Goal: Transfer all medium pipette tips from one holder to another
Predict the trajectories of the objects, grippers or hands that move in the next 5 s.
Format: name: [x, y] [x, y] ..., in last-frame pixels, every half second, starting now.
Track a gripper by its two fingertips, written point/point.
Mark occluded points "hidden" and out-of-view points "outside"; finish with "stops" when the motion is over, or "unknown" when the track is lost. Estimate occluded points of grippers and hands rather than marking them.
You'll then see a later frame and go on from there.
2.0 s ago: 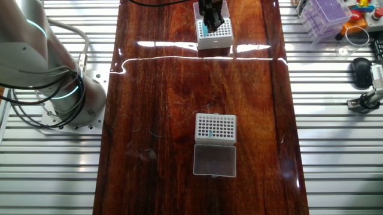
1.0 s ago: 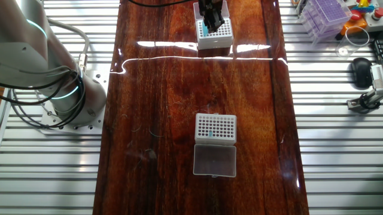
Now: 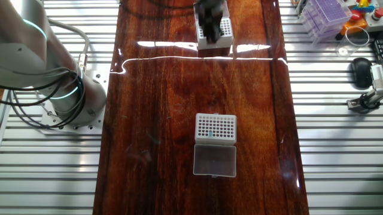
gripper: [204, 44]/[207, 49] [198, 69]/[202, 74] [189, 82]/[193, 86] [190, 84]/[190, 85] [189, 84]/[189, 85] [201, 112]/[204, 118] [199, 117]/[203, 122] [208, 129]/[212, 135] [209, 130]/[213, 136] [209, 130]/[213, 135] [210, 133]/[212, 135]

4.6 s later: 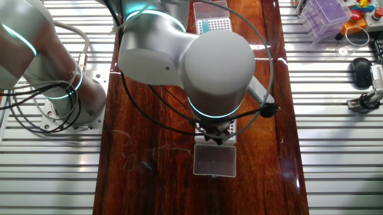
blue pipette tip: hidden hidden hidden [209, 111] [206, 82] [203, 69] [203, 69] [202, 69] [205, 58] [209, 41] [213, 24]
gripper: [209, 130]/[213, 135] [210, 133]/[212, 135] [210, 125]/[211, 126] [211, 105]/[212, 107] [207, 74]/[208, 76] [205, 64]/[205, 65] [204, 64]/[205, 66] [204, 64]/[205, 66] [204, 63]/[206, 65] [215, 41]/[216, 43] [216, 20]/[216, 21]

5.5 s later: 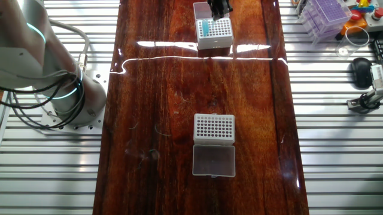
blue pipette tip: [214, 22] [214, 24] [211, 27] [209, 29] [209, 29] [209, 29] [209, 29] [210, 30] [211, 30] hidden hidden
gripper: [215, 18]/[216, 20] [216, 20]/[217, 22] [213, 23]/[214, 25] [210, 25]/[211, 26] [211, 25]/[211, 26] [210, 24]/[211, 25] [211, 25]/[212, 26] [212, 28]/[213, 30] [211, 29]/[213, 32] [210, 41]/[216, 49] [211, 62]/[212, 62]

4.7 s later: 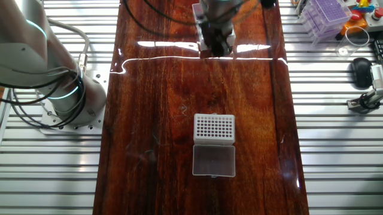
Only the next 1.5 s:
gripper: [211, 51]/[216, 58] [211, 62]/[211, 62] [214, 68]/[214, 68] [232, 93]/[232, 93]

